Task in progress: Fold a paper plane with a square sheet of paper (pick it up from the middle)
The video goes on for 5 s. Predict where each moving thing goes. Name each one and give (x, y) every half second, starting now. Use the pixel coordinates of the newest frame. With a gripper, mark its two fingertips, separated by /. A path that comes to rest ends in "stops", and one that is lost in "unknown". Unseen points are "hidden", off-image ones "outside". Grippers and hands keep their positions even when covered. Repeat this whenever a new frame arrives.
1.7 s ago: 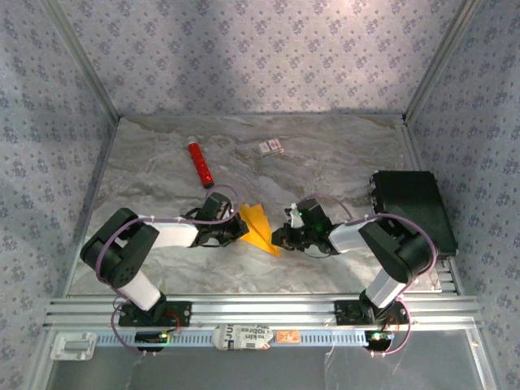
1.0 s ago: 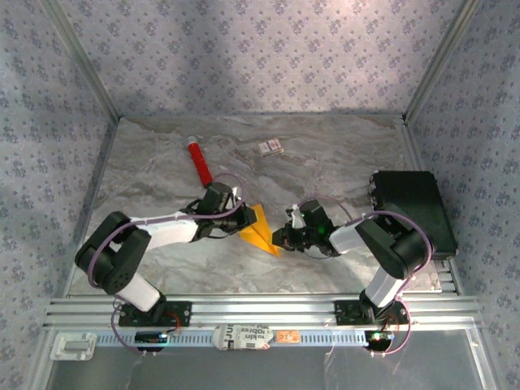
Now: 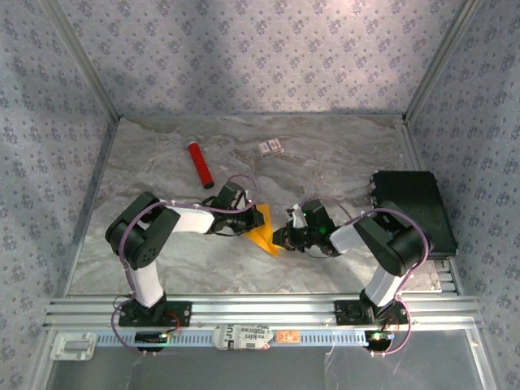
robot's left gripper: (263, 224)/(264, 223) (263, 223)/(264, 223) (259, 219)/(264, 216) (251, 222)/(252, 222) (251, 223)/(252, 222) (267, 214)/(268, 214) (266, 222)/(267, 222) stops
robot's right gripper: (269, 242)/(270, 242) (268, 236)/(272, 238) (268, 235)/(269, 236) (269, 237)/(269, 237) (270, 237)/(270, 237) (269, 237)/(270, 237) (269, 237)/(270, 237) (268, 239)/(270, 240) (271, 247)/(271, 247) (271, 251)/(272, 251) (273, 254)/(274, 254)

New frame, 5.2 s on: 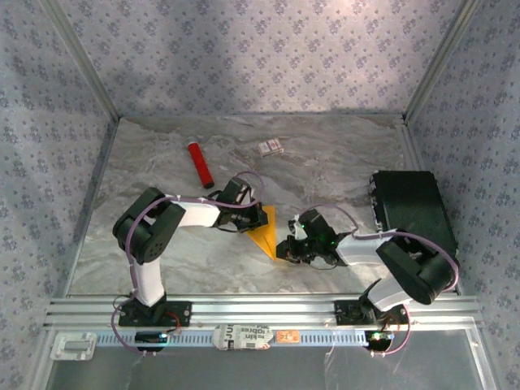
robot's right gripper: (274, 256)/(275, 256) (275, 258)/(275, 258) (275, 259)/(276, 260) (279, 255)/(282, 256) (268, 240)/(269, 240) (264, 249)/(264, 250) (268, 255)/(268, 256) (271, 264)/(272, 264) (275, 241)/(275, 242) (258, 235)/(258, 236) (259, 244)/(259, 244)

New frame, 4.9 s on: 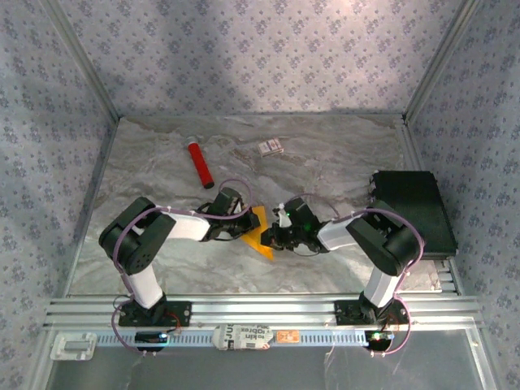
orange folded paper: (255, 231) (254, 232) (253, 231) (253, 231) (252, 232) (252, 231) (252, 230) (251, 227) (250, 224) (246, 218) (247, 219)
robot's left gripper: (259, 224)/(259, 224) (258, 225)/(258, 225) (257, 224)/(257, 224) (256, 224)/(256, 224) (255, 221)/(256, 221) (257, 234)/(257, 234) (251, 225)/(251, 225) (249, 219)/(249, 219) (245, 211)/(245, 211) (239, 202)/(239, 202) (240, 204)/(240, 204)
robot's right gripper: (259, 243)/(259, 243) (262, 253)/(262, 253) (269, 260)/(270, 260) (258, 239)/(259, 239) (261, 245)/(261, 245) (261, 245)/(261, 245) (261, 245)/(261, 245) (261, 245)/(261, 246) (263, 246)/(263, 246) (270, 250)/(270, 250) (248, 220)/(248, 220)

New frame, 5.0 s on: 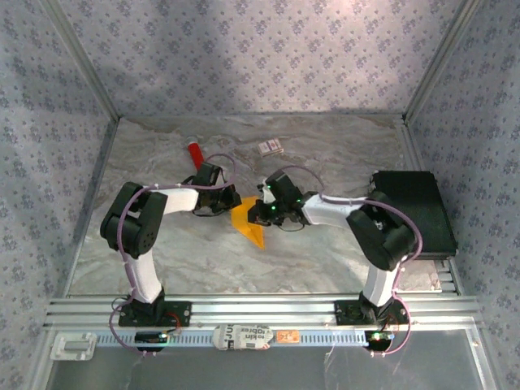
orange folded paper: (247, 219) (249, 222) (252, 227) (253, 231) stops
robot's left gripper: (240, 204)/(240, 204) (241, 206)/(241, 206) (240, 206)/(240, 206) (245, 199)/(246, 199) (257, 225)/(257, 225) stops
robot's right gripper: (248, 220)/(248, 220) (250, 230)/(250, 230) (256, 237)/(256, 237) (258, 241)/(258, 241) (259, 242)/(259, 242) (269, 254)/(269, 254) (274, 255)/(280, 257) (272, 259)/(278, 262) (276, 258)/(283, 262) (273, 255)/(280, 258) (271, 254)/(277, 257)

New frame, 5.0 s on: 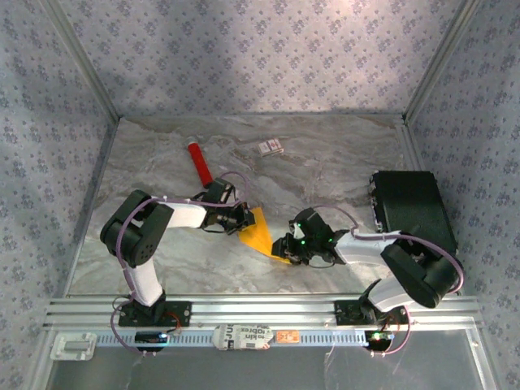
orange folded paper: (256, 232) (256, 232) (256, 232) (266, 223) (303, 197) (292, 215) (286, 225) (286, 225) (278, 227) (272, 228) (271, 228)
robot's left gripper: (255, 224)/(255, 224) (255, 224)/(255, 224) (253, 224)/(255, 222) (245, 213)/(255, 207) (229, 208)/(241, 202) (199, 208)/(212, 199) (203, 212)/(214, 204) (221, 218)/(228, 212) (225, 220)/(232, 215) (237, 216)/(241, 214) (261, 215)/(263, 214)
robot's right gripper: (271, 254)/(277, 257) (273, 249)/(276, 251) (272, 248)/(273, 248) (283, 240)/(283, 240) (312, 225)/(313, 225) (301, 240)/(302, 240) (289, 237)/(297, 236) (285, 236)/(286, 237) (275, 239)/(276, 240) (262, 237)/(264, 239) (282, 225)/(284, 227)

